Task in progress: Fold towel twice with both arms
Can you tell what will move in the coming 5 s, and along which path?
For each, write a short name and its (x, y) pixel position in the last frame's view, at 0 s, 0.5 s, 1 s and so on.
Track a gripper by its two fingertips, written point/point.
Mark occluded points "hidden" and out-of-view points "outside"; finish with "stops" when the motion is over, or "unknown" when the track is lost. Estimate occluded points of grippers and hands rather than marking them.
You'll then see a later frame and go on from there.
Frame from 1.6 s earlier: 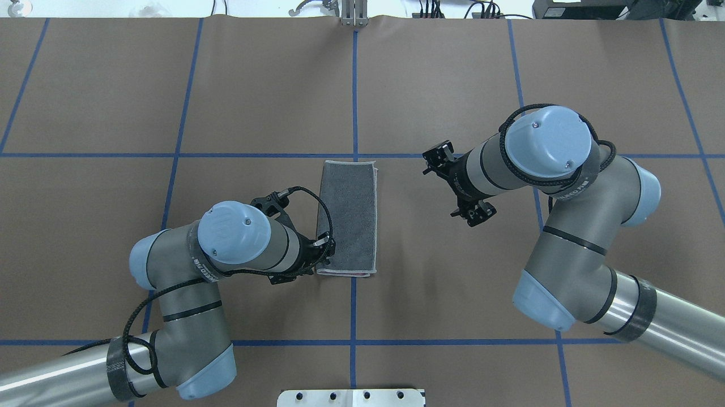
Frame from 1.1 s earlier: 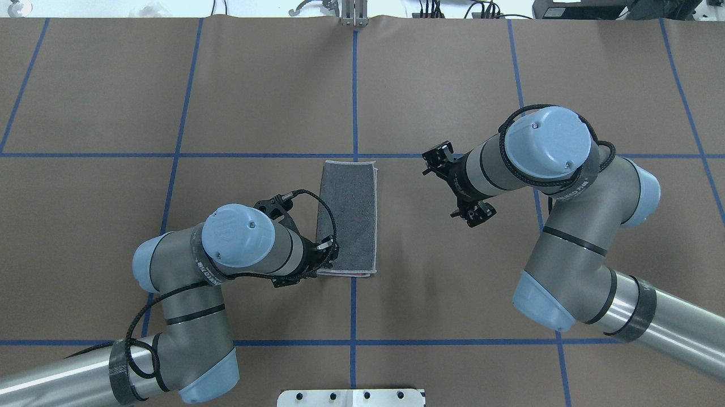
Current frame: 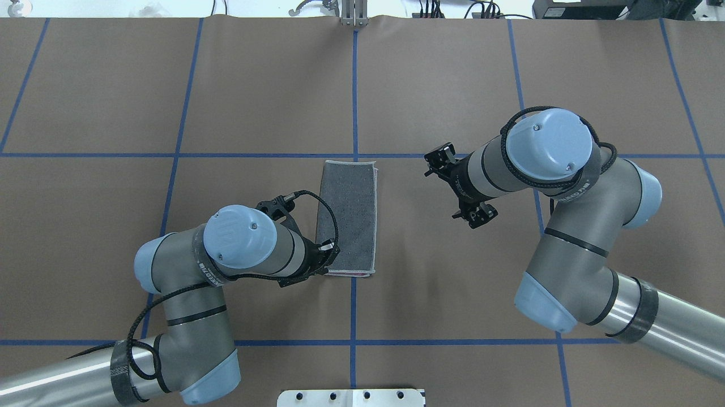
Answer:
grey and pink towel: (348, 217) (348, 215) (349, 214) (350, 209) (352, 198) (352, 188) (352, 179) (352, 171) stops
robot's left gripper: (325, 269)/(325, 269) (329, 267)/(329, 267) (338, 260)/(339, 260) (342, 232)/(342, 232) (352, 202)/(352, 202) (352, 168)/(352, 168) (359, 155)/(359, 155) (347, 136)/(351, 132) (335, 126)/(363, 99) (326, 123)/(356, 92) (277, 151)/(307, 119)
robot's right gripper: (430, 176)/(456, 214) (432, 176)/(457, 214) (437, 178)/(463, 216) (453, 180)/(481, 216) (470, 179)/(499, 214) (474, 181)/(504, 216) (476, 182)/(506, 216) (477, 182)/(506, 216) (476, 182)/(505, 216) (452, 172)/(480, 206) (407, 144)/(432, 177)

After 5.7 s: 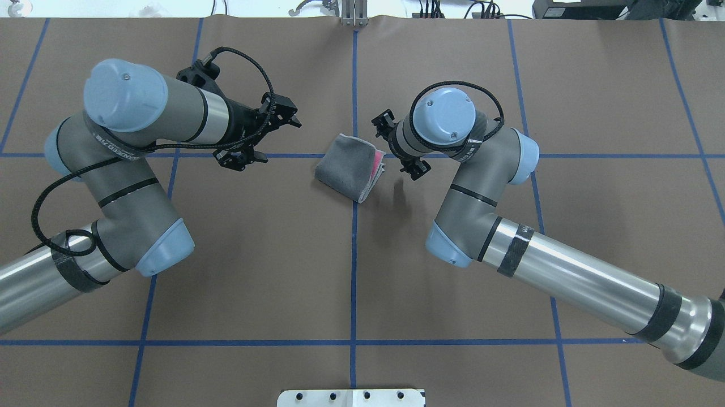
robot's left gripper: (267, 156)/(298, 124) (267, 156)/(297, 124) (267, 157)/(297, 125) (267, 157)/(297, 125) (267, 157)/(297, 125) (267, 158)/(298, 126) (268, 158)/(298, 126) (268, 158)/(298, 126) (268, 158)/(299, 126) (269, 160)/(300, 128) (292, 150)/(323, 118)
robot's right gripper: (381, 137)/(404, 168) (373, 137)/(392, 163) (371, 138)/(386, 161) (370, 137)/(385, 159) (371, 139)/(386, 161) (373, 142)/(385, 159) (375, 150)/(376, 150) (378, 151)/(378, 152) (381, 153)/(382, 154) (376, 140)/(393, 165) (412, 122)/(436, 154)

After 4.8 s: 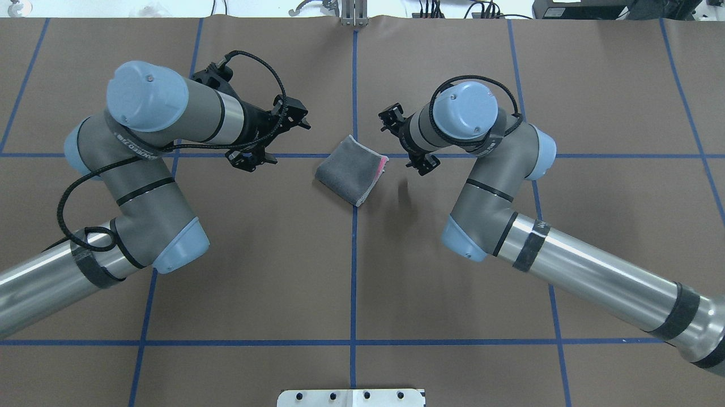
grey and pink towel: (351, 171) (351, 171) (351, 171) (351, 171) (351, 171) (338, 175) (332, 176) stops
robot's left gripper: (277, 158)/(308, 126) (314, 142)/(344, 111) (334, 156)/(364, 127) (339, 160)/(368, 132) (335, 164)/(364, 138) (319, 176)/(347, 151) (314, 180)/(343, 154) (315, 175)/(345, 147) (306, 170)/(336, 141) (321, 165)/(351, 137) (314, 161)/(346, 132)
robot's right gripper: (387, 130)/(410, 163) (444, 108)/(469, 140) (473, 100)/(500, 131) (479, 101)/(505, 132) (482, 101)/(508, 133) (482, 102)/(508, 133) (482, 102)/(508, 134) (477, 104)/(503, 135) (424, 117)/(452, 147) (446, 101)/(473, 132) (476, 89)/(504, 120)

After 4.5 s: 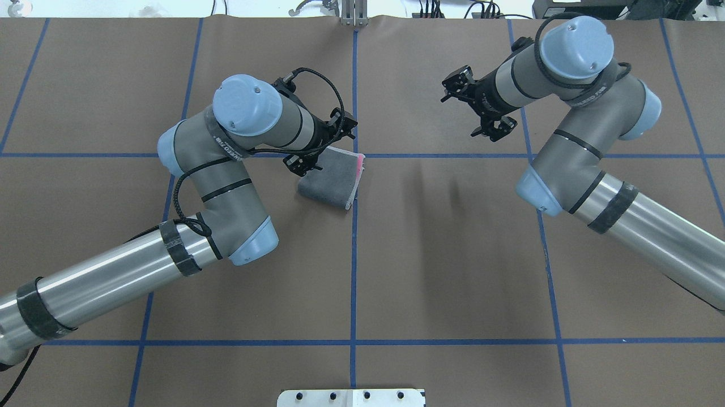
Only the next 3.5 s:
robot's left gripper: (321, 165)/(351, 137) (315, 161)/(346, 132) (253, 162)/(293, 142) (145, 137)/(193, 139) (38, 116)/(86, 127) outside outside outside
robot's right gripper: (445, 102)/(472, 133) (475, 89)/(503, 120) (537, 71)/(570, 97) (617, 69)/(658, 79) (711, 73)/outside outside outside outside

